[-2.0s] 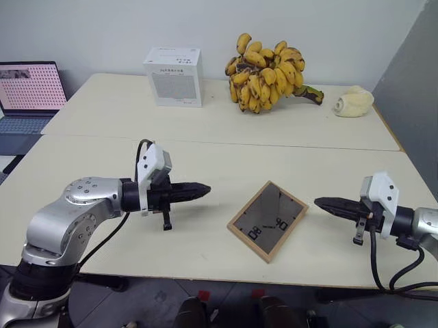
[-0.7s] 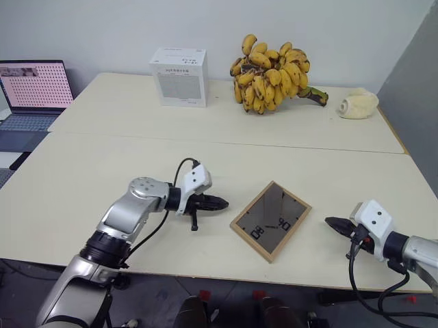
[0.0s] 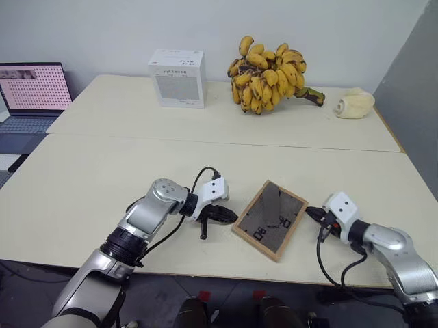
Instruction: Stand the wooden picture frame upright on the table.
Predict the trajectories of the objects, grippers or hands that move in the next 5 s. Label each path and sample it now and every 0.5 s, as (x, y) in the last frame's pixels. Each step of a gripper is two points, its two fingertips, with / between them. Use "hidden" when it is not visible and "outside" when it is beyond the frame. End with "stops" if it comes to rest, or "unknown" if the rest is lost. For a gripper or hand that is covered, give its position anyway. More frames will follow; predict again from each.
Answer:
wooden picture frame: (270, 221) (268, 216) (268, 216) (266, 216) (264, 217) (251, 218) (247, 220) (245, 222) (242, 219) (236, 215) (237, 208)
left gripper: (238, 217)/(237, 219) (241, 223)/(241, 225) (224, 198)/(224, 197) (231, 215)/(231, 214) (238, 232)/(240, 231) (237, 227)/(243, 222) (233, 228)/(238, 224) (234, 228)/(239, 225) (236, 226)/(242, 223) (238, 225)/(244, 222) (238, 218)/(243, 215)
right gripper: (305, 210)/(307, 208) (287, 196)/(289, 194) (306, 205)/(307, 204) (300, 207)/(301, 206) (283, 207)/(285, 205) (270, 204)/(272, 202) (272, 209)/(273, 207) (268, 216)/(269, 214) (265, 213)/(266, 211) (256, 204)/(257, 202) (256, 200)/(257, 197)

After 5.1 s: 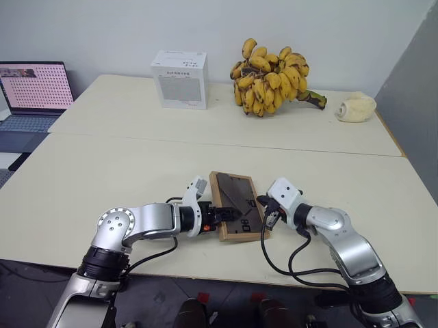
wooden picture frame: (238, 206) (236, 202) (207, 155) (235, 127) (239, 116) (243, 121) (247, 124) (246, 120) (246, 112) stops
left gripper: (237, 217)/(242, 213) (233, 212)/(237, 209) (206, 168)/(209, 167) (229, 144)/(233, 143) (229, 139)/(232, 137) (233, 142)/(237, 142) (236, 145)/(240, 144) (235, 139)/(239, 138) (236, 129)/(240, 129) (242, 127)/(246, 127) (241, 128)/(246, 128)
right gripper: (256, 199)/(257, 197) (270, 198)/(272, 197) (290, 180)/(292, 179) (272, 137)/(273, 135) (270, 127)/(272, 125) (252, 121)/(259, 111) (238, 120)/(250, 102) (243, 122)/(260, 105) (238, 121)/(262, 109) (244, 128)/(264, 114) (252, 139)/(270, 121)

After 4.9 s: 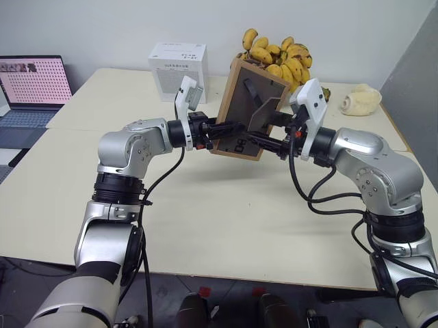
wooden picture frame: (249, 110) (248, 113) (242, 139) (234, 139) (240, 134) (242, 136) (241, 135) (240, 138) (238, 140) (218, 123) (218, 146)
left gripper: (242, 127)/(246, 127) (241, 131)/(245, 131) (233, 154)/(238, 153) (227, 154)/(232, 152) (233, 149)/(237, 148) (236, 150)/(240, 149) (235, 149)/(240, 147) (228, 149)/(233, 148) (190, 136)/(196, 146) (148, 153)/(165, 161) (145, 146)/(166, 156)
right gripper: (244, 135)/(264, 118) (283, 156)/(294, 134) (279, 139)/(287, 119) (271, 135)/(279, 117) (269, 137)/(274, 120) (270, 127)/(271, 114) (269, 125)/(267, 115) (267, 126)/(263, 118) (263, 127)/(259, 120) (231, 133)/(233, 124) (228, 172)/(222, 180)

